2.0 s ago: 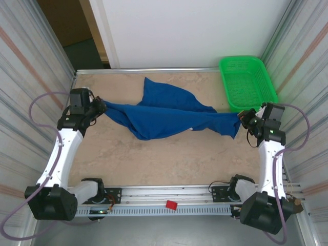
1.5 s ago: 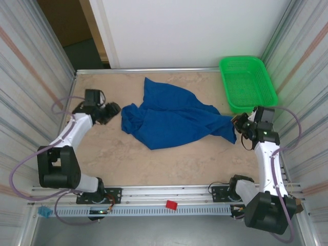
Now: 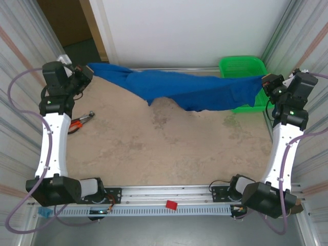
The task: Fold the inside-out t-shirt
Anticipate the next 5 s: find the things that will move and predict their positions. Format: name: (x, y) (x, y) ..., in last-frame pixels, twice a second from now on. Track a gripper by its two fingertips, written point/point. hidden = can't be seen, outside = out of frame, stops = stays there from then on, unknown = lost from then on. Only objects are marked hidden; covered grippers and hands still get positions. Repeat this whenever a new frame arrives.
blue t-shirt: (186, 89) (186, 113) (184, 114) (183, 114) (183, 107) (179, 78) (175, 83) (179, 59) (173, 108) (174, 118) (174, 118)
robot's left gripper: (91, 71)/(91, 71) (116, 114)/(122, 108) (144, 128)/(153, 124) (156, 120)/(165, 117) (154, 90)/(154, 90) (109, 34)/(109, 34) (113, 44)/(113, 44) (88, 22)/(89, 22) (125, 154)/(127, 151) (119, 134)/(128, 129) (134, 84)/(143, 82)
robot's right gripper: (266, 78)/(266, 78) (242, 100)/(242, 100) (237, 104)/(237, 104) (235, 106)/(235, 106) (247, 88)/(247, 88) (266, 60)/(266, 60) (249, 46)/(249, 46) (266, 28)/(266, 28) (220, 139)/(220, 139) (221, 143)/(221, 143) (222, 142)/(222, 142)

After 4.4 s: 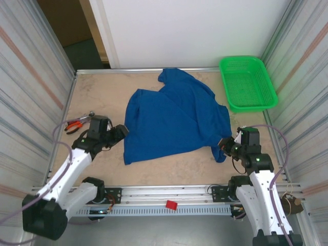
blue t-shirt: (174, 118) (174, 118) (174, 118) (177, 116) (181, 114) stops
robot's left gripper: (118, 137)/(126, 132) (132, 88)/(142, 86) (135, 93)/(142, 93) (136, 87)/(136, 87) (107, 80)/(111, 77) (127, 97)/(134, 94) (133, 95)/(139, 95) (124, 100)/(124, 100) (116, 82)/(122, 80) (125, 102)/(133, 100) (126, 96)/(126, 96)
robot's right gripper: (220, 143)/(220, 143) (222, 142)/(222, 142) (222, 141)/(222, 141) (225, 140)/(225, 140) (233, 142)/(233, 142) (230, 140)/(230, 140) (230, 140)/(230, 140) (231, 140)/(231, 140) (231, 140)/(231, 140) (231, 140)/(231, 140) (234, 139)/(234, 139)

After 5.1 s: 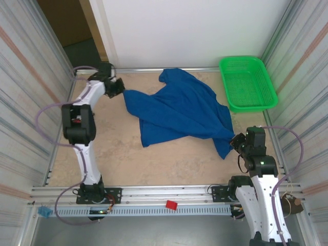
blue t-shirt: (181, 112) (182, 113) (182, 113) (182, 113) (181, 107) (177, 110) (174, 117) stops
robot's left gripper: (123, 91)/(123, 91) (112, 85)/(116, 79) (139, 136)/(147, 134) (140, 143)/(147, 142) (132, 115)/(132, 115) (116, 110)/(116, 110) (119, 129)/(119, 129) stops
robot's right gripper: (236, 139)/(236, 139) (238, 139)/(238, 139) (234, 138)/(234, 138) (234, 137)/(234, 137) (232, 127)/(232, 127) (228, 118)/(228, 118) (213, 134)/(219, 137) (204, 156)/(212, 159) (201, 157)/(208, 158) (201, 154)/(208, 154) (201, 156)/(207, 157)

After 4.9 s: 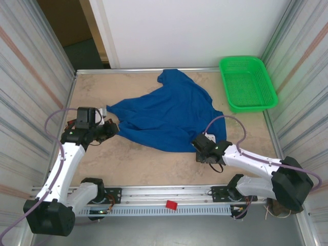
blue t-shirt: (175, 117) (173, 105) (172, 96) (169, 99) (165, 78) (164, 59) (172, 105) (173, 113) stops
robot's left gripper: (118, 129)/(118, 129) (113, 121)/(113, 121) (94, 67)/(94, 67) (77, 51)/(77, 51) (97, 46)/(97, 46) (101, 70)/(101, 70) (112, 126)/(113, 126) (106, 142)/(112, 136) (118, 123)/(125, 119) (129, 135)/(137, 131) (125, 139)/(132, 133)
robot's right gripper: (200, 156)/(208, 156) (208, 139)/(208, 139) (245, 77)/(245, 77) (263, 49)/(263, 49) (221, 25)/(221, 25) (228, 63)/(228, 63) (210, 148)/(210, 148) (212, 151)/(221, 156) (218, 142)/(227, 149) (210, 160)/(215, 163) (222, 156)/(222, 156)

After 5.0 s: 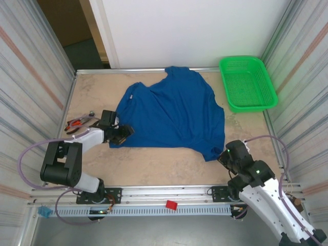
blue t-shirt: (173, 113) (170, 115) (170, 115) (170, 115) (171, 117) (171, 119) (172, 120) (172, 119) (172, 119) (172, 119) (169, 117)
robot's left gripper: (125, 139)/(132, 133) (113, 133)/(122, 126) (126, 91)/(130, 91) (133, 86)/(137, 87) (130, 84)/(136, 85) (129, 93)/(129, 93) (119, 86)/(119, 86) (109, 89)/(115, 86) (123, 97)/(129, 94) (130, 96)/(130, 96) (122, 77)/(122, 77)
robot's right gripper: (222, 156)/(222, 156) (224, 142)/(229, 146) (199, 125)/(201, 126) (203, 127)/(205, 128) (205, 128)/(207, 129) (209, 131)/(210, 132) (213, 136)/(214, 137) (215, 136)/(215, 137) (215, 136)/(216, 137) (214, 130)/(215, 131) (212, 119)/(213, 121)

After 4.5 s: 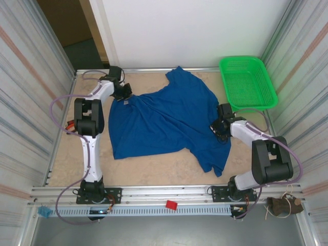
blue t-shirt: (172, 119) (169, 117) (166, 115) (165, 114) (165, 114) (165, 114) (165, 114) (164, 114) stops
robot's left gripper: (130, 96)/(130, 96) (123, 77)/(123, 77) (102, 92)/(106, 87) (103, 122)/(110, 116) (104, 118)/(111, 115) (107, 120)/(114, 118) (113, 119)/(113, 119) (107, 123)/(107, 123) (100, 137)/(100, 137) stops
robot's right gripper: (214, 131)/(215, 132) (212, 120)/(213, 121) (211, 121)/(216, 125) (203, 135)/(213, 142) (205, 143)/(216, 150) (205, 142)/(216, 149) (206, 142)/(216, 149) (200, 150)/(212, 156) (196, 160)/(207, 164) (195, 171)/(205, 173) (198, 167)/(198, 167)

